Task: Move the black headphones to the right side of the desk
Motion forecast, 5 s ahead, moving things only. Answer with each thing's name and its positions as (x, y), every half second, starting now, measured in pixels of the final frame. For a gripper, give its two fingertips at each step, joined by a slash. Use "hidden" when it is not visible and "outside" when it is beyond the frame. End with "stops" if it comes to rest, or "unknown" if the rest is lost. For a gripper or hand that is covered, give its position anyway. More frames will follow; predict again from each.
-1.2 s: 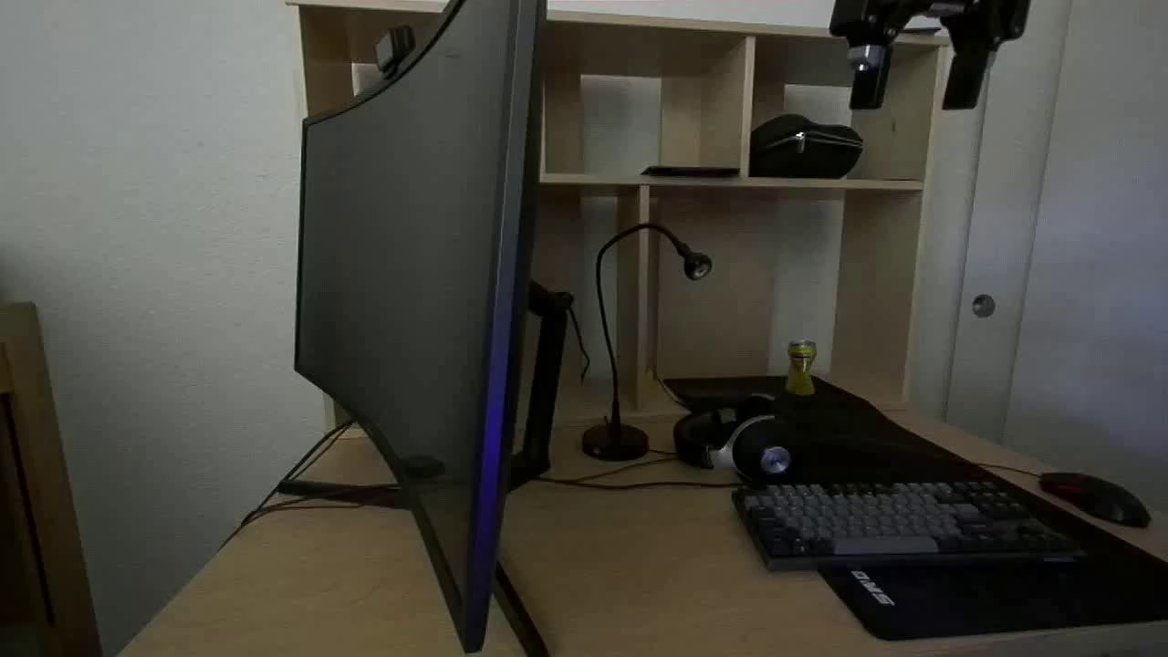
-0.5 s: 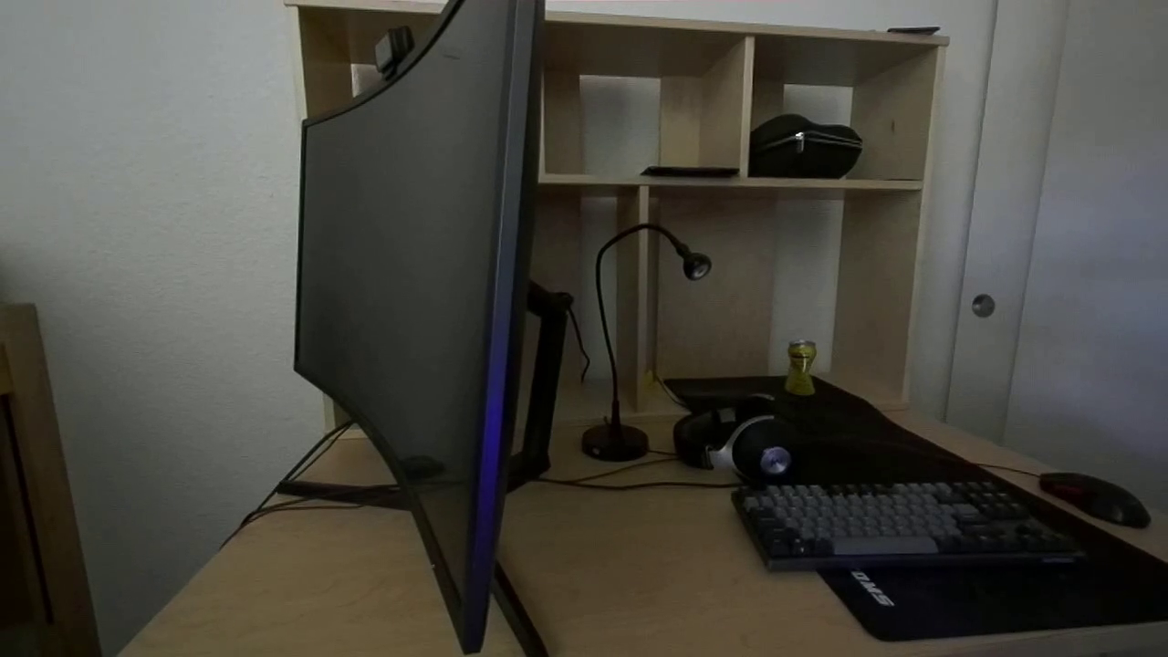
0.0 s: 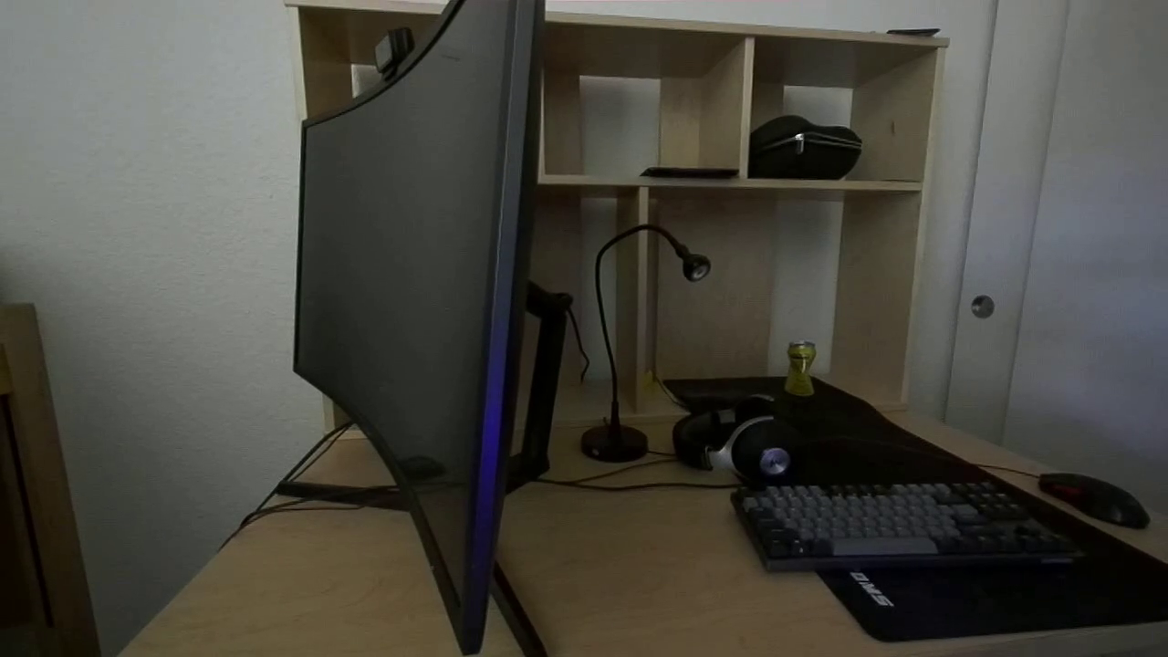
gripper: outside (1103, 92)/(980, 111) (1046, 137)/(938, 153) (901, 235)/(834, 230) (878, 233)/(813, 228) (786, 314)/(731, 303) (798, 330)/(743, 323) (757, 377)/(712, 365) (759, 388)/(714, 380) (727, 408)/(687, 394) (727, 415)/(687, 400)

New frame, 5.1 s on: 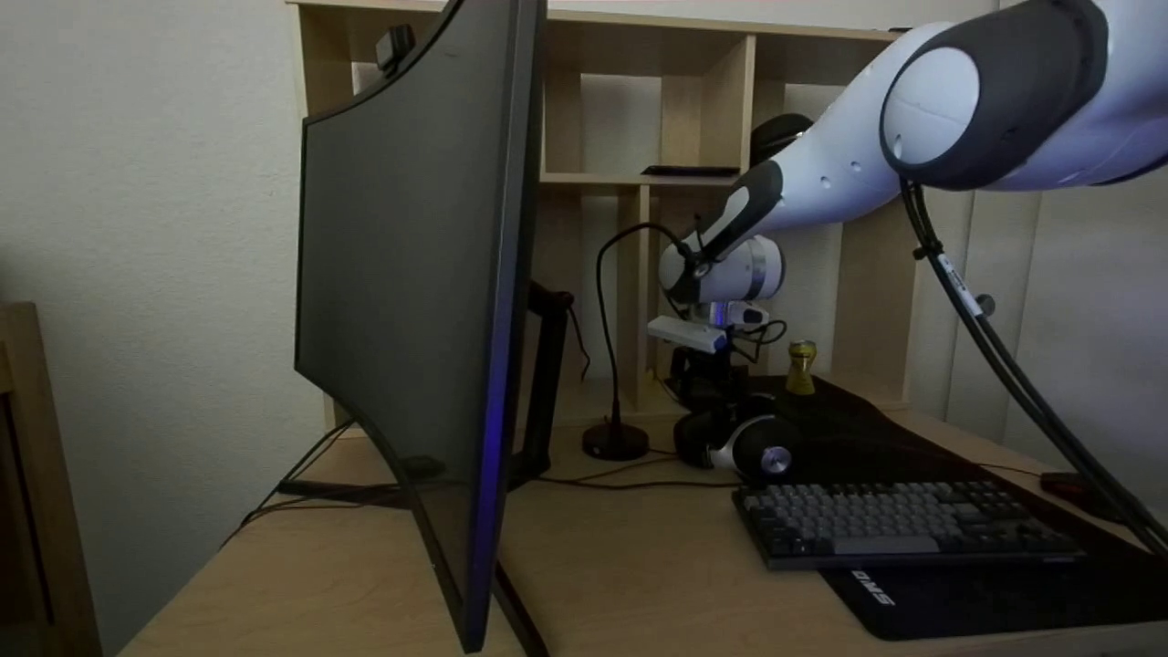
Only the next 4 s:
black and white headphones: (735, 440) (734, 440) (736, 439) (762, 429) (816, 416) (861, 424) (907, 435) (930, 444) (934, 445)
black gooseneck desk lamp: (646, 341) (646, 341) (646, 341) (654, 341) (678, 341) (695, 341) stops
gripper: (725, 418)/(686, 402) (716, 444)/(682, 427) (706, 440)/(687, 430) (724, 401)/(709, 395) (792, 372)/(777, 369) (844, 384)/(831, 379) (911, 417)/(904, 413) (959, 440)/(960, 436) (957, 424)/(967, 421)

